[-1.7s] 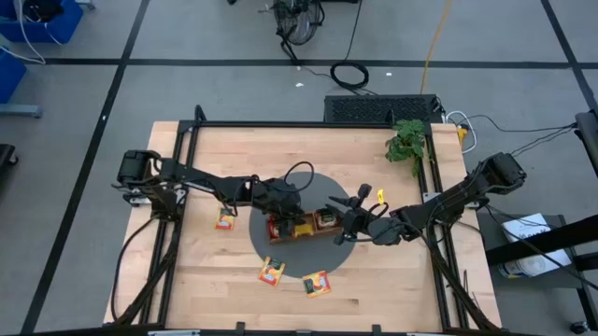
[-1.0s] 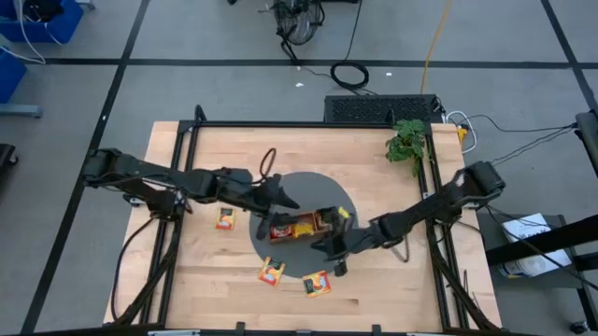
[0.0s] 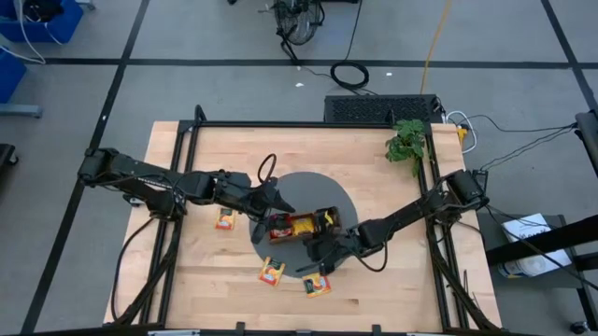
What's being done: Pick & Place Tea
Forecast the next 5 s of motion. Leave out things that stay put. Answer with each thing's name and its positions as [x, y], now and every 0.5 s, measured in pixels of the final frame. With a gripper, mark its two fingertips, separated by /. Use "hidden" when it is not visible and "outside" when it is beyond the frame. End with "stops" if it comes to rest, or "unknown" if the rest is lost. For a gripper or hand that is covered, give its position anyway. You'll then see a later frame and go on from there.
yellow tea packet: [303, 226] [302, 226] [302, 225] [301, 217] [296, 217] [299, 214] stops
robot's left gripper: [297, 211]/[294, 225] [297, 211]/[294, 225] [297, 211]/[294, 225] [297, 211]/[294, 225] [297, 211]/[294, 225] [292, 216]/[290, 230] [265, 199]/[269, 212] [220, 207]/[232, 212] [217, 214]/[229, 218] [220, 221]/[231, 224] [224, 222]/[225, 222]
robot's right gripper: [302, 241]/[302, 241] [303, 239]/[303, 239] [302, 231]/[302, 231] [302, 218]/[302, 218] [299, 200]/[299, 200] [304, 202]/[304, 202] [339, 212]/[340, 204] [357, 209]/[358, 193] stops

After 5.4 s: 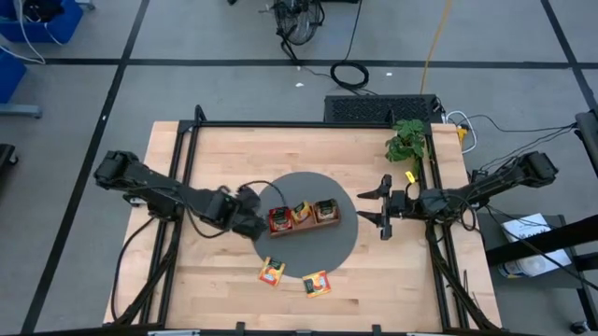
yellow tea packet: hidden hidden [319, 207] [320, 211] [315, 214] [310, 216] [307, 216] stops
robot's left gripper: [248, 209]/[248, 209] [299, 207]/[299, 208] [315, 202]/[315, 202] [320, 212]/[320, 212] [322, 213]/[322, 214] [308, 236]/[308, 245] [287, 224]/[287, 234] [284, 216]/[285, 225] stops
robot's right gripper: [356, 209]/[357, 195] [338, 212]/[339, 199] [321, 216]/[320, 204] [323, 223]/[320, 210] [321, 218]/[321, 218] [319, 215]/[319, 215] [314, 212]/[314, 212] [310, 221]/[310, 221] [310, 217]/[309, 216] [307, 221]/[305, 212] [316, 246]/[312, 236]

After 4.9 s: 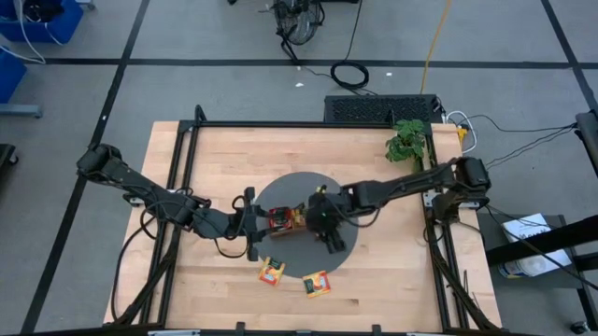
yellow tea packet: [272, 272] [272, 272] [272, 272] [272, 272] [272, 272] [272, 272] [272, 272] [271, 276] [270, 282] [281, 264] [295, 241]
robot's left gripper: [285, 216]/[285, 225] [285, 216]/[286, 225] [285, 207]/[287, 215] [277, 245]/[278, 251] [273, 271]/[278, 275] [279, 267]/[284, 272] [265, 269]/[279, 277] [261, 272]/[278, 280] [263, 282]/[272, 286] [266, 269]/[268, 270] [296, 233]/[296, 234]
robot's right gripper: [313, 237]/[310, 227] [317, 262]/[313, 252] [341, 226]/[339, 216] [362, 224]/[360, 214] [362, 224]/[361, 214] [362, 224]/[361, 214] [362, 224]/[361, 214] [362, 224]/[361, 214] [362, 224]/[361, 214] [361, 226]/[359, 216] [340, 223]/[339, 214]

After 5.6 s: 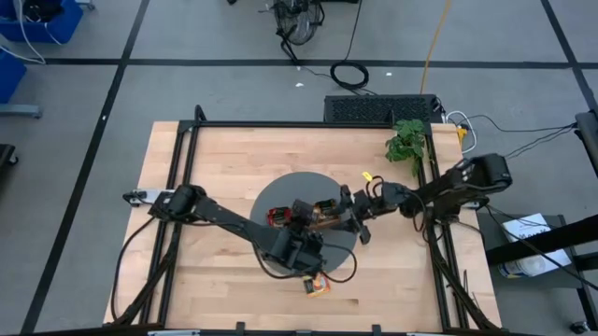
robot's left gripper: [306, 209]/[306, 210] [313, 214]/[312, 215] [312, 214]/[312, 215] [313, 216]/[312, 218] [307, 226]/[308, 231] [295, 231]/[296, 237] [283, 226]/[284, 231] stops
robot's right gripper: [327, 227]/[324, 217] [317, 228]/[312, 216] [314, 225]/[311, 216] [313, 223]/[313, 223] [313, 210]/[313, 209] [320, 222]/[320, 222] [309, 227]/[309, 227] [308, 221]/[308, 221] [311, 212]/[311, 212] stops

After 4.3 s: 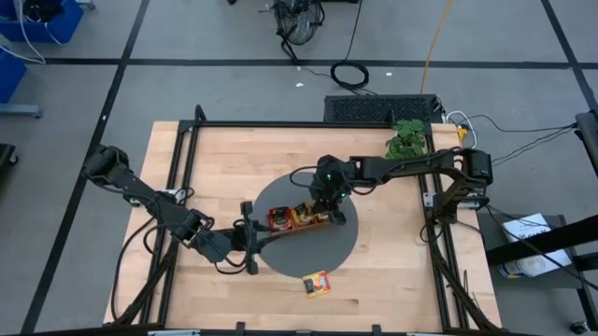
robot's left gripper: [282, 229]/[282, 235] [282, 229]/[282, 235] [282, 229]/[282, 235] [284, 227]/[284, 233] [288, 240]/[288, 246] [300, 254]/[300, 259] [311, 275]/[312, 292] [315, 271]/[319, 289] [312, 278]/[313, 296] [309, 278]/[309, 287] [322, 299]/[322, 299]
robot's right gripper: [311, 212]/[311, 212] [309, 214]/[309, 214] [307, 213]/[305, 208] [311, 218]/[307, 207] [341, 226]/[337, 213] [350, 222]/[347, 210] stops

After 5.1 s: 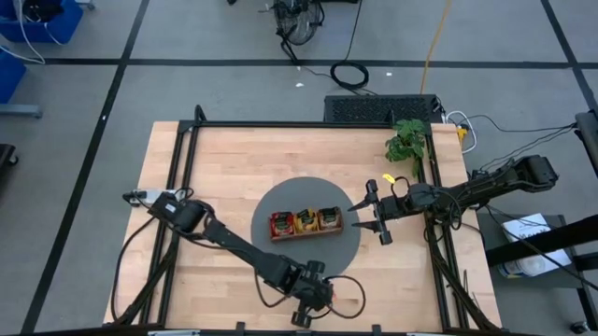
robot's left gripper: [323, 300]/[323, 301] [325, 306]/[325, 306] [309, 305]/[309, 305] [319, 294]/[319, 294] [316, 300]/[316, 300] [290, 292]/[290, 293] [266, 252]/[266, 252] [275, 269]/[279, 279] [277, 265]/[287, 285] [278, 269]/[285, 283] [279, 278]/[280, 279]

